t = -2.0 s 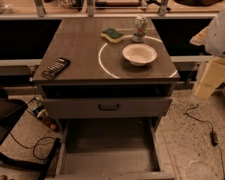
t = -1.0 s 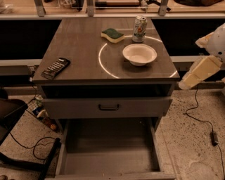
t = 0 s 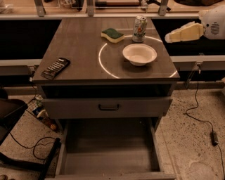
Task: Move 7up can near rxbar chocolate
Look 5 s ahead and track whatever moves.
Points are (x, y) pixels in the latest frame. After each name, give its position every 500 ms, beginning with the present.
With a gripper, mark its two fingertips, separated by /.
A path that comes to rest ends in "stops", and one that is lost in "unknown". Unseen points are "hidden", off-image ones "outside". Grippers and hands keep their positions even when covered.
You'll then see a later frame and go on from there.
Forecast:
7up can: (140, 29) (140, 29) (140, 29) (140, 29) (140, 29) (140, 29) (140, 29) (139, 29) (136, 29) (134, 29) (134, 27)
robot gripper: (167, 39)/(168, 36) (161, 35)/(162, 31) (145, 25)/(148, 20) (138, 24)/(142, 20) (131, 23)/(135, 19) (127, 23)/(130, 20) (126, 25)/(129, 22) (124, 28)/(128, 25) (125, 28)/(129, 24) (126, 27)/(130, 22) (126, 25)/(130, 20)

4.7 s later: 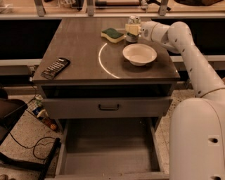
7up can: (133, 30) (134, 26) (134, 20) (134, 14) (135, 7) (124, 13) (111, 22) (100, 30) (92, 37) (85, 43) (82, 46)
robot gripper: (126, 27)/(129, 22) (126, 24)/(130, 19) (126, 18)/(130, 13) (126, 10)/(130, 7) (126, 2)/(130, 0) (114, 11)/(118, 5) (101, 21)/(106, 14) (90, 29)/(95, 22) (82, 37)/(86, 30) (76, 44)/(80, 36) (73, 46)/(77, 39)

